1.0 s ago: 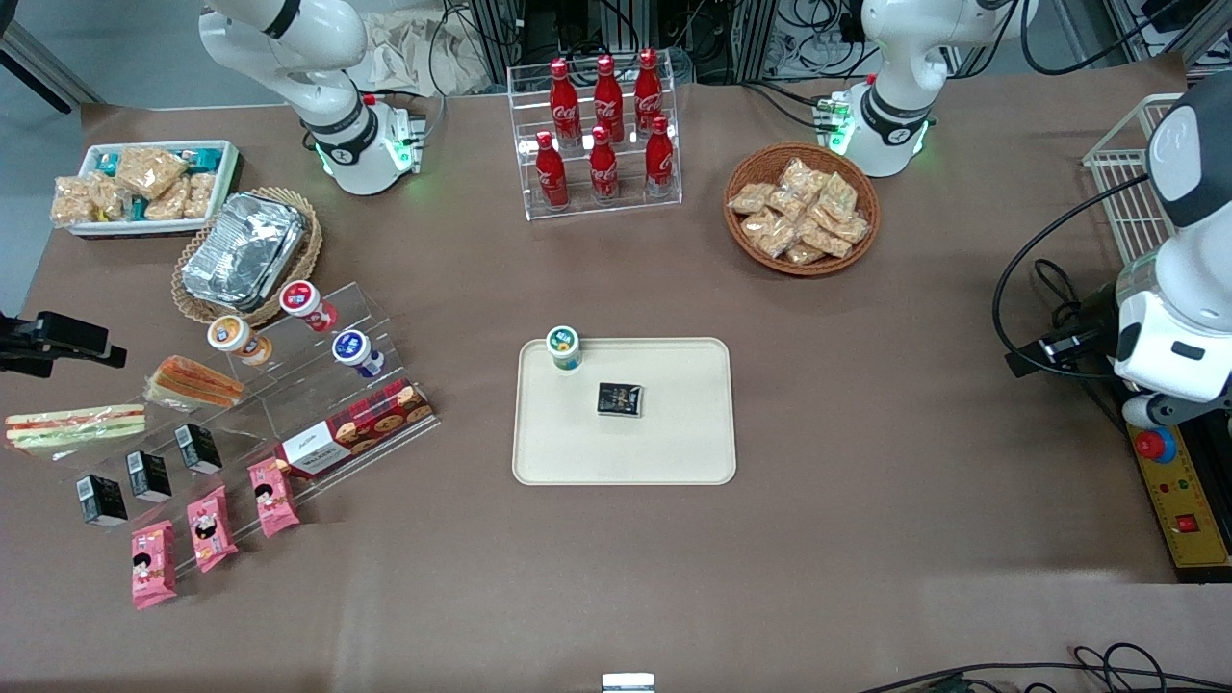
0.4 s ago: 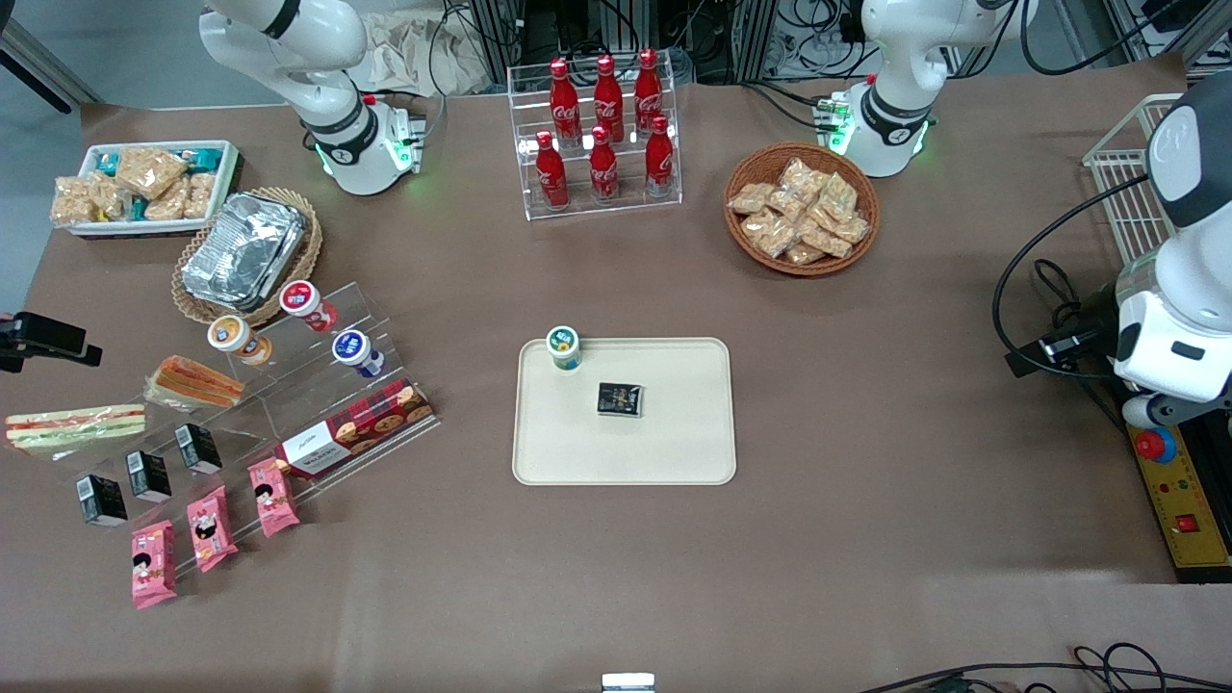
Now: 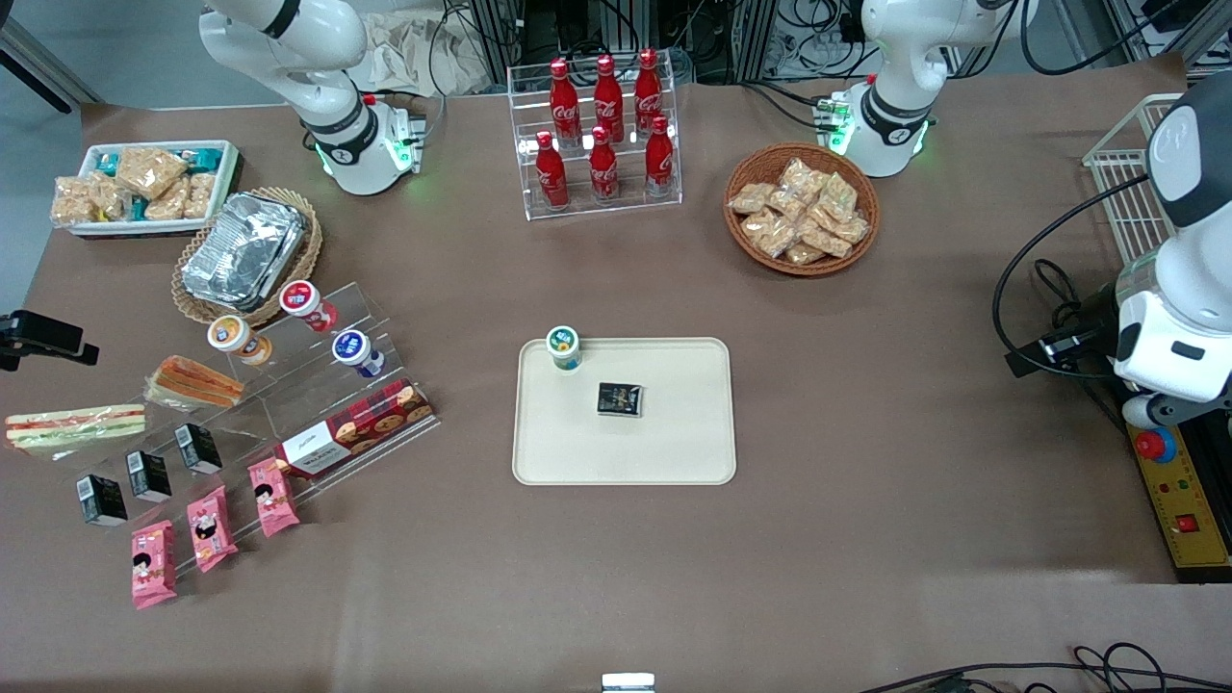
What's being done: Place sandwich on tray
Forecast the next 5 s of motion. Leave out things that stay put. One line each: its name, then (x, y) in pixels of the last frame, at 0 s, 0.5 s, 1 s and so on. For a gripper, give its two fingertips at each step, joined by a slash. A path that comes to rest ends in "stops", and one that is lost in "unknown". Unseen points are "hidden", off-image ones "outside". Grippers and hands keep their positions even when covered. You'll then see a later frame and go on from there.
wrapped triangular sandwich: (75, 425) (75, 425) (75, 425) (75, 425) (75, 425) (75, 425) (75, 425) (71, 423) (66, 420) (62, 418) (204, 429)
gripper: (24, 362)/(96, 357) (15, 354)/(85, 362) outside/(23, 388) outside/(15, 429) (11, 410)/(40, 452) (25, 407)/(49, 450) (41, 418)/(56, 446) (43, 431)/(49, 442) (1, 443)/(9, 453) (18, 416)/(30, 422) (159, 398)/(175, 399)

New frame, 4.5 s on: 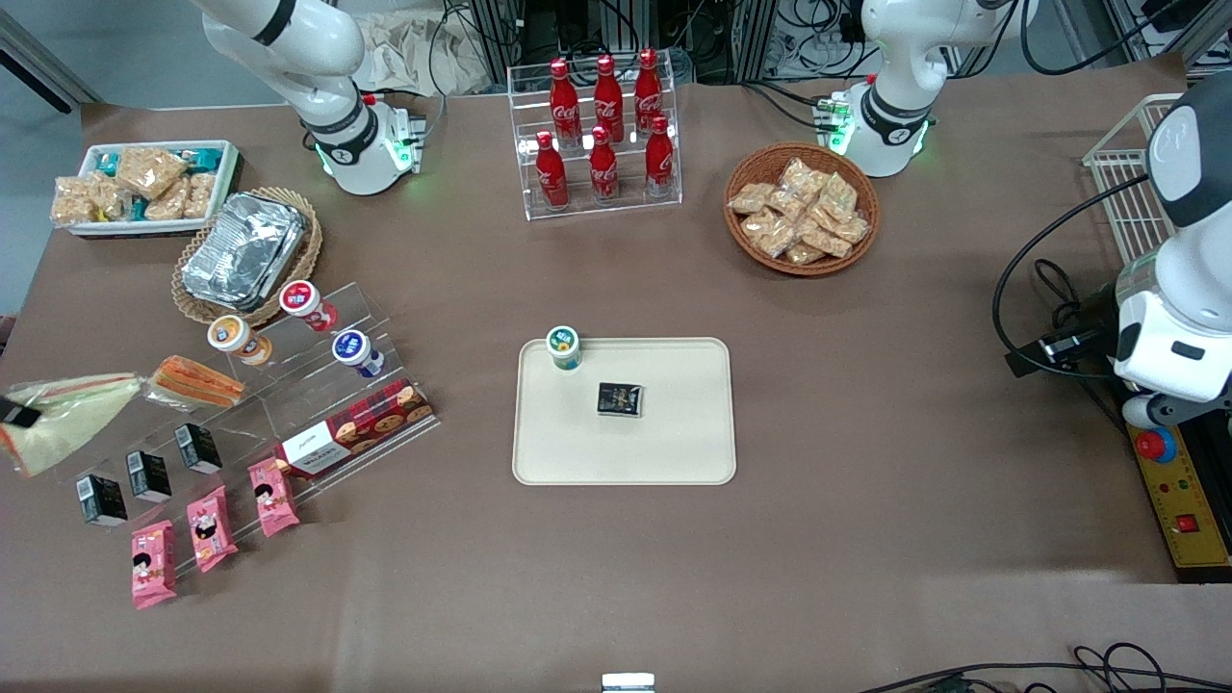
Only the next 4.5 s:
wrapped triangular sandwich: (62, 418) (214, 429) (367, 441) (460, 439) (543, 435) (615, 433) (606, 447) stops
gripper: (24, 414)/(36, 420) (171, 398)/(188, 397) (342, 426)/(360, 415) (467, 428)/(480, 415) (576, 427)/(582, 413) (606, 432)/(608, 419) (606, 443)/(607, 431) (602, 457)/(608, 422) (543, 467)/(574, 417) (422, 446)/(483, 412)

